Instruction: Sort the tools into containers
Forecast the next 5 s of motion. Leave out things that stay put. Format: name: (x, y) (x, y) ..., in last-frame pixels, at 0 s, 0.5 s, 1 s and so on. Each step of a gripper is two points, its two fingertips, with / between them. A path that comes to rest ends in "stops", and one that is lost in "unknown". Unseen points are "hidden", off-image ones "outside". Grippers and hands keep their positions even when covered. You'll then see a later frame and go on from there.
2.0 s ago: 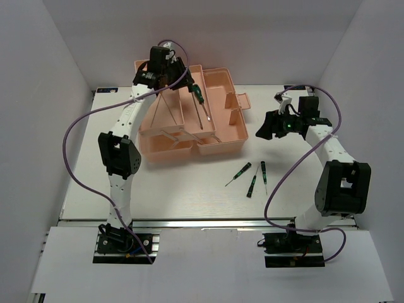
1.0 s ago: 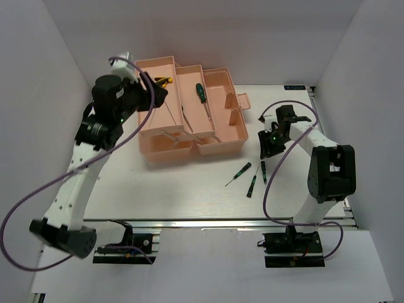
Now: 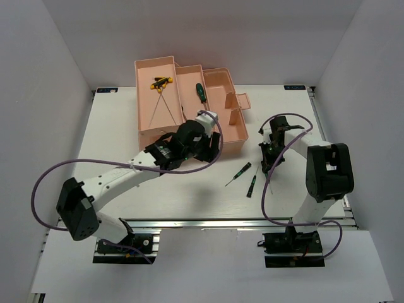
small black-green screwdriver: (268, 177) (266, 155) hidden hidden hidden hidden hidden hidden hidden hidden hidden
small black-green screwdriver: (239, 174) (239, 174) (239, 174) (239, 174) (238, 174) (238, 174) hidden (225, 122) (223, 124) stops
robot's left gripper: (205, 146)/(218, 151) (220, 155)/(230, 162) (230, 157)/(239, 165) (237, 159)/(245, 165) (241, 170)/(245, 174) (238, 168)/(238, 168) (255, 127)/(255, 127) (220, 102)/(225, 102) (214, 99)/(224, 99) (143, 120)/(160, 114) (127, 140)/(143, 130)
robot's right gripper: (266, 170)/(266, 170) (252, 116)/(254, 115) (216, 114)/(224, 110) (255, 102)/(265, 101) (262, 123)/(272, 122) (264, 125)/(278, 123) (274, 132)/(274, 132) (258, 151)/(267, 148) (247, 176)/(254, 175) (251, 187)/(259, 186) (256, 186)/(256, 186)

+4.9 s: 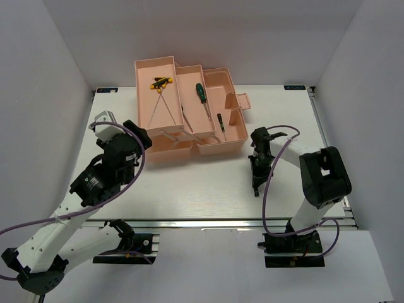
pink plastic toolbox: (189, 112) (189, 112) (189, 112) (189, 112) (189, 112) (189, 112) (190, 112) (190, 113) (194, 117) (196, 116) (199, 113)
small black-green screwdriver: (255, 182) (255, 158) (240, 95) (225, 124) hidden (224, 125) (224, 125) (226, 127) (230, 129) hidden hidden
robot's left gripper: (127, 138)/(143, 129) (129, 154)/(144, 143) (121, 151)/(127, 145) (120, 156)/(124, 150) (118, 155)/(121, 150) (122, 159)/(126, 154) (126, 167)/(130, 161) (135, 174)/(137, 169) (145, 152)/(147, 147) (148, 134)/(149, 131) (147, 126)/(148, 123)
robot's right gripper: (255, 186)/(257, 186) (263, 167)/(265, 167) (239, 100)/(240, 99) (226, 113)/(235, 107) (196, 155)/(189, 138) (163, 165)/(157, 151) (157, 157)/(156, 153) (159, 160)/(159, 159) (159, 159)/(159, 159) (158, 157)/(157, 143) (205, 92)/(205, 92)

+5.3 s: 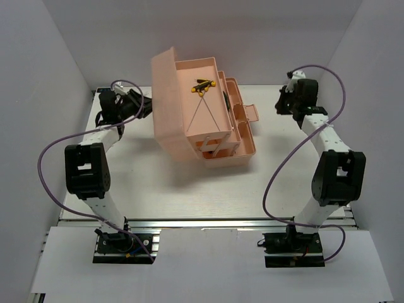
pink plastic toolbox: (202, 110) (223, 111) (213, 115) (207, 116) (206, 116) (205, 116) (203, 116) (203, 116) (201, 115) (198, 115) (198, 115)
robot's left gripper: (158, 105)/(160, 102) (200, 97)/(202, 95) (195, 97)/(197, 95) (179, 91)/(186, 88) (171, 97)/(180, 95) (171, 104)/(180, 101) (173, 102)/(182, 100) (175, 103)/(184, 100) (180, 98)/(189, 96) stops
robot's right gripper: (275, 106)/(275, 106) (249, 138)/(249, 138) (237, 133)/(237, 133) (245, 136)/(245, 136) (250, 131)/(250, 131) (234, 122)/(234, 122) (234, 121)/(234, 121) (231, 124)/(232, 125) (230, 123)/(230, 123) (229, 121)/(229, 121) (230, 117)/(231, 117)

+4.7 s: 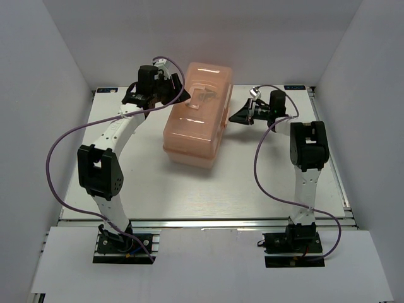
robot's right gripper: (229, 119)/(229, 119) (230, 117)/(231, 117) (229, 121)/(229, 122) (224, 125)/(224, 125) (223, 126)/(223, 127) (224, 126)/(224, 126) (226, 122)/(226, 122) (228, 121)/(228, 121) stops

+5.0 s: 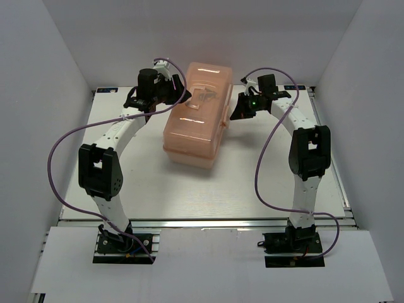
robot's left gripper: (182, 96)/(191, 96) (182, 96)/(191, 96) (182, 96)/(191, 96) (182, 97)/(191, 97) (181, 97)/(191, 97) (182, 97)/(191, 97) (182, 97)/(190, 97) (182, 97)/(191, 96) (181, 96)/(191, 94) (157, 104)/(173, 99) (143, 138)/(160, 135)
robot's right gripper: (230, 119)/(230, 119) (230, 119)/(230, 119) (225, 116)/(226, 116) (225, 117)/(226, 117) (226, 120)/(227, 121) (228, 120)/(228, 120) (227, 118)/(228, 118) (221, 129)/(221, 129) (227, 125)/(236, 127) (246, 123)/(260, 118) (254, 117)/(270, 114)

